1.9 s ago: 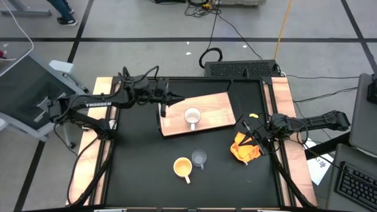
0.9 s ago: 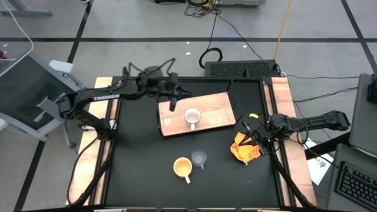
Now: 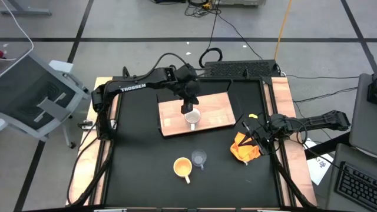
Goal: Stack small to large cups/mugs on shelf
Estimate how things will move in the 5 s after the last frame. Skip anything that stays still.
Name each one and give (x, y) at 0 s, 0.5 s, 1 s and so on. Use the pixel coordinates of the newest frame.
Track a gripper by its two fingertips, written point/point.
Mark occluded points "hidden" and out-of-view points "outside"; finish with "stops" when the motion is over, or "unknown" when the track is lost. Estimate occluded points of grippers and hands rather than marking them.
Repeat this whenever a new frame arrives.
left gripper: (198, 104)/(199, 102) (194, 105)/(195, 101) (193, 107)/(194, 102) (193, 110)/(194, 104) (192, 112)/(193, 105) (191, 112)/(193, 105) (191, 112)/(192, 106) (190, 112)/(191, 107) (190, 111)/(190, 108) stops

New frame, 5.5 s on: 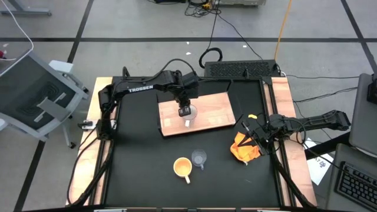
white mug: (189, 114) (186, 112) (184, 110) (178, 107) (177, 112) (177, 115) stops
left gripper: (188, 107)/(188, 105) (185, 106)/(186, 103) (184, 103)/(184, 100) (176, 100)/(176, 98) (176, 105)/(176, 103) (175, 109)/(175, 106) stops

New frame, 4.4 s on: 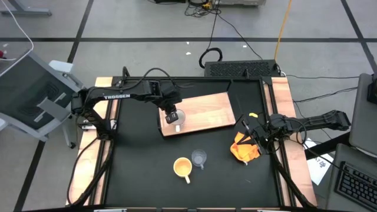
left gripper: (175, 112)/(175, 110) (175, 112)/(175, 109) (175, 111)/(175, 109) (176, 111)/(176, 109) (176, 111)/(176, 108) (176, 112)/(176, 109) (178, 113)/(177, 106) (177, 107)/(177, 99) (171, 105)/(171, 97) (162, 105)/(163, 98) (157, 105)/(157, 102)

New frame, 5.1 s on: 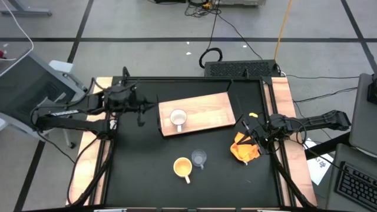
left gripper: (156, 105)/(156, 103) (158, 117)/(158, 115) (159, 122)/(159, 121) (160, 125)/(160, 123) (160, 126)/(160, 124) (160, 127)/(160, 125) (160, 130)/(161, 128) (160, 138)/(161, 135) (165, 147)/(165, 145) (170, 156)/(171, 154) (172, 160)/(172, 158)

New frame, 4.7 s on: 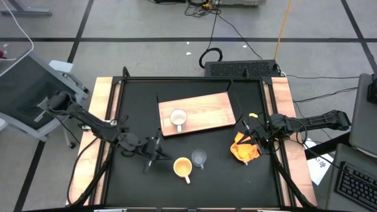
left gripper: (171, 159)/(172, 157) (172, 161)/(173, 159) (177, 164)/(177, 163) (183, 167)/(184, 165) (185, 168)/(186, 163) (183, 167)/(185, 158) (182, 165)/(185, 155) (182, 167)/(185, 155) (182, 168)/(185, 156) (180, 166)/(183, 155) (179, 164)/(182, 154)

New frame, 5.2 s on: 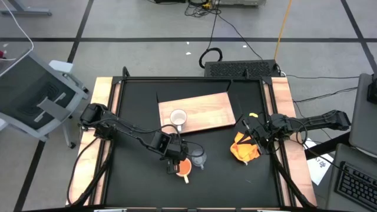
cream mug with orange interior: (183, 168) (182, 167) (181, 167) (179, 167) (180, 168) (177, 165) (173, 162) (178, 160) (185, 152) (196, 137) (205, 123)
left gripper: (178, 164)/(182, 154) (179, 163)/(182, 154) (179, 163)/(182, 154) (179, 160)/(180, 156) (180, 161)/(181, 159) (177, 157)/(178, 155) (173, 152)/(173, 149) (177, 150)/(178, 147) (183, 141)/(185, 139) (196, 126)/(197, 124) (206, 113)/(206, 111)

